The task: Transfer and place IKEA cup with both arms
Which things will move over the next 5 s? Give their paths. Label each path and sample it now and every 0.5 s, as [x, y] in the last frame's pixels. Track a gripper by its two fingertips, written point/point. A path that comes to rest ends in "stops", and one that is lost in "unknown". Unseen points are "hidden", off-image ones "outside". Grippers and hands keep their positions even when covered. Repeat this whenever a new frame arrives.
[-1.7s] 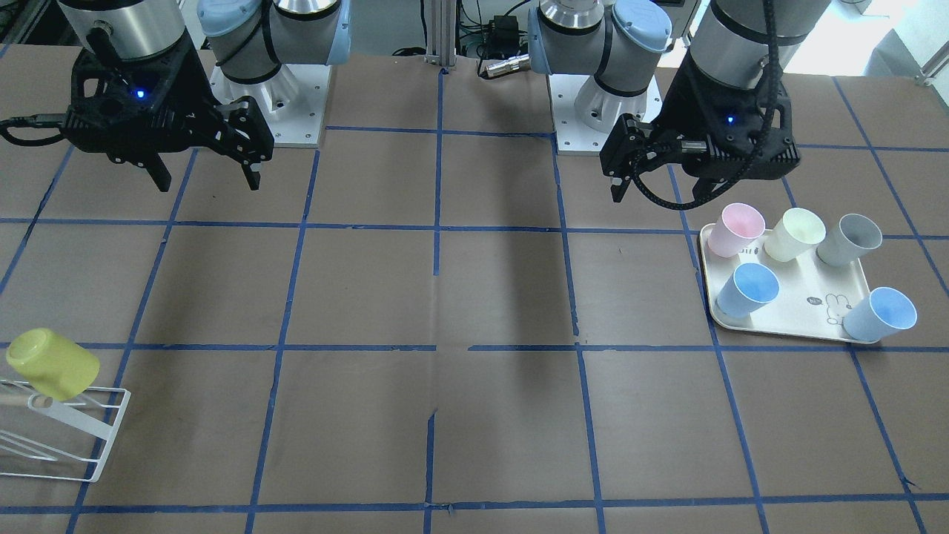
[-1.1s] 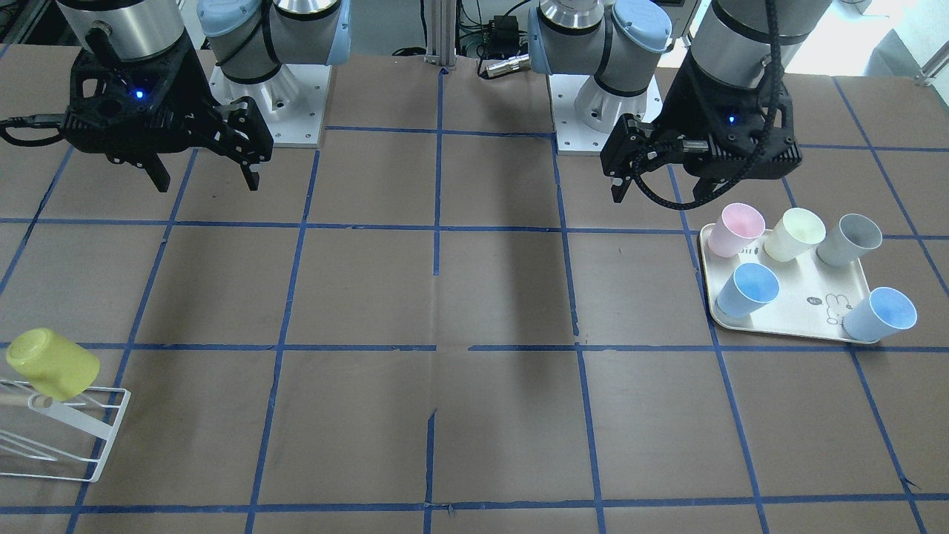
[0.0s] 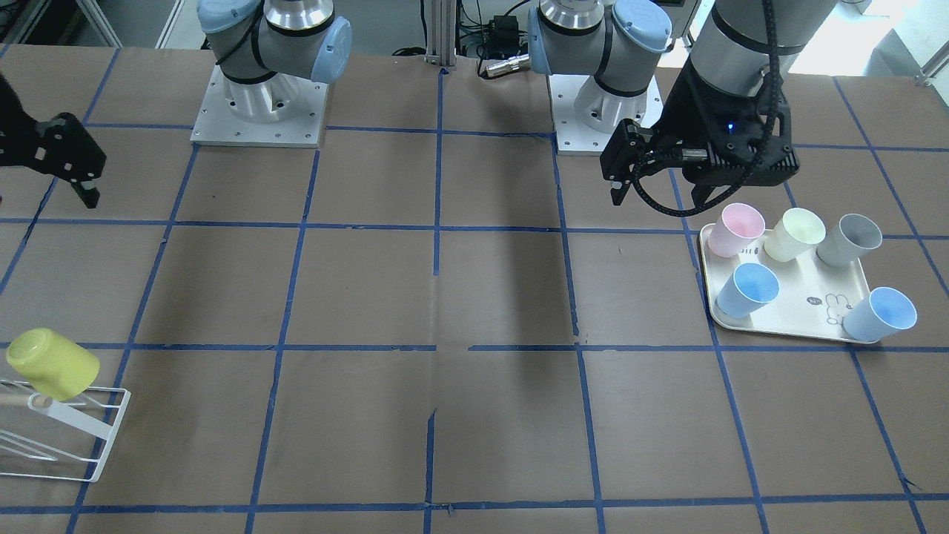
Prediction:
robot's right gripper: [93, 203]/[2, 207] outside [5, 294]/outside [30, 319]/outside [51, 330]/outside [60, 339]/outside [64, 344]/outside [69, 348]/[1, 357] [71, 350]/[3, 360] [65, 354]/[16, 361] [51, 354]/[0, 362]

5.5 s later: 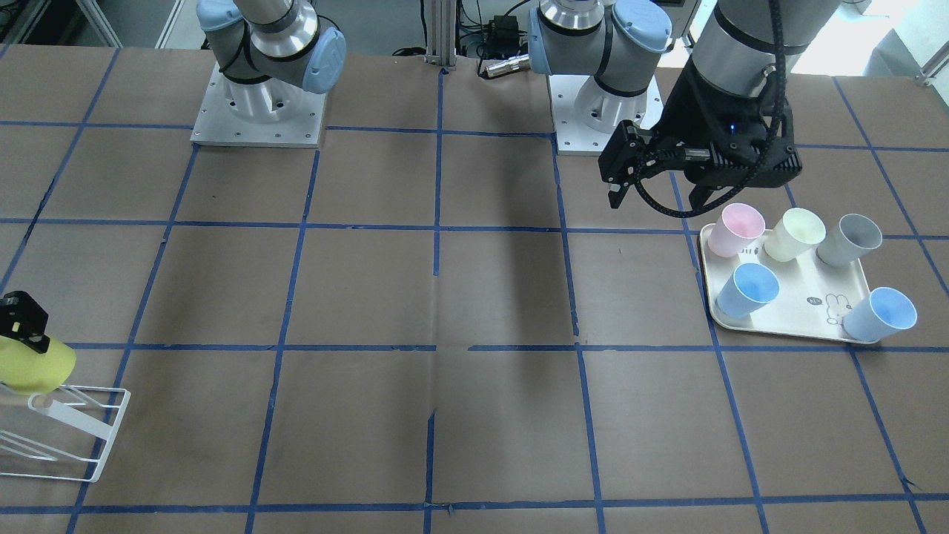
yellow plastic cup: [30, 363] [89, 289] [150, 216] [226, 164] [272, 141] [317, 120] [344, 116] [370, 113] [386, 110] [393, 108] [397, 107]
robot's left gripper: [689, 206]/[616, 204] [681, 202]/[608, 198] [657, 186]/[598, 174] [621, 174]/[599, 155] [557, 189]/[555, 178] [487, 170]/[482, 148] [457, 158]/[448, 126] [435, 160]/[425, 124] [418, 151]/[409, 116] [410, 139]/[402, 108] [402, 127]/[401, 121]
robot's right gripper: [28, 327]/outside [57, 255]/[5, 266] [150, 198]/[117, 215] [215, 148]/[199, 170] [257, 113]/[256, 136] [295, 104]/[301, 126] [330, 100]/[334, 124] [361, 96]/[360, 122] [375, 92]/[373, 119] stops

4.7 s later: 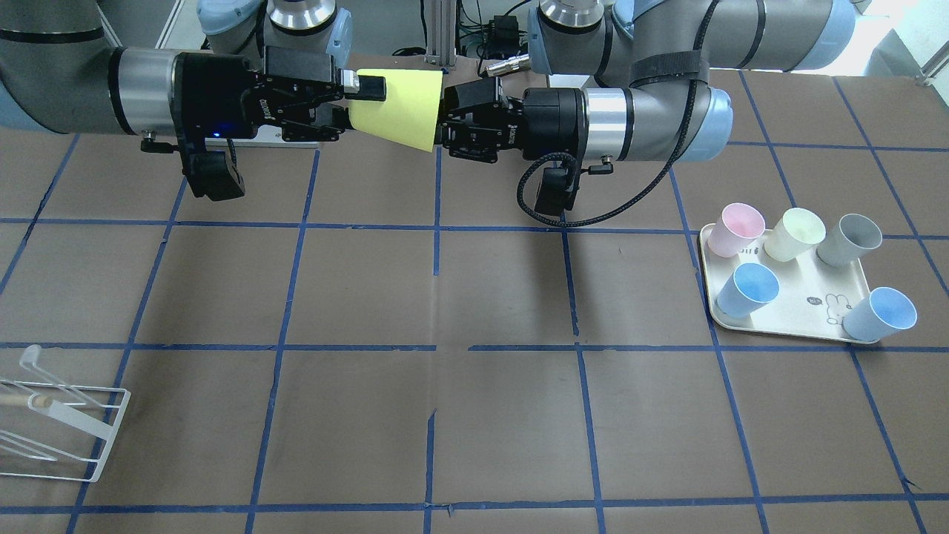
yellow plastic cup: [396, 107] [397, 107] [397, 104] [396, 101] [473, 139] [553, 178] [643, 214] [760, 235] [781, 256] [803, 277] [823, 297]
robot's left gripper: [406, 135]/[400, 113] [403, 126]/[402, 123] [404, 127]/[404, 125] [407, 122]/[407, 121] [451, 145]/[451, 143] [549, 193]/[547, 192] [667, 223]/[665, 222] [793, 245]/[791, 244] [884, 276]/[881, 275] [859, 297]/[857, 297] [845, 307]/[843, 306]
robot's right gripper: [382, 90]/[379, 117] [382, 89]/[379, 116] [373, 82]/[370, 121] [366, 89]/[362, 130] [316, 114]/[315, 152] [293, 124]/[283, 161] [289, 155]/[257, 179] [299, 197]/[241, 203] [283, 200]/[210, 197] [258, 200]/[179, 193] [264, 209]/[185, 205]

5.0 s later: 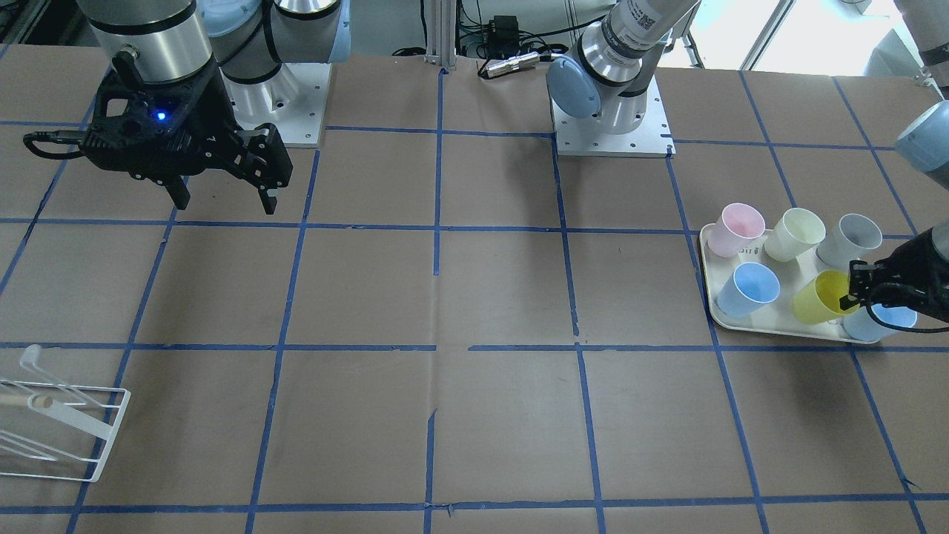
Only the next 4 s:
robot's left gripper: [845, 307]/[843, 306] [840, 307]/[838, 306] [834, 310]/[832, 309] [850, 312]/[833, 306] [887, 308]/[838, 292] [878, 280]/[818, 268] [772, 229]/[702, 223] [701, 182]/[627, 181] [696, 198]/[622, 195]

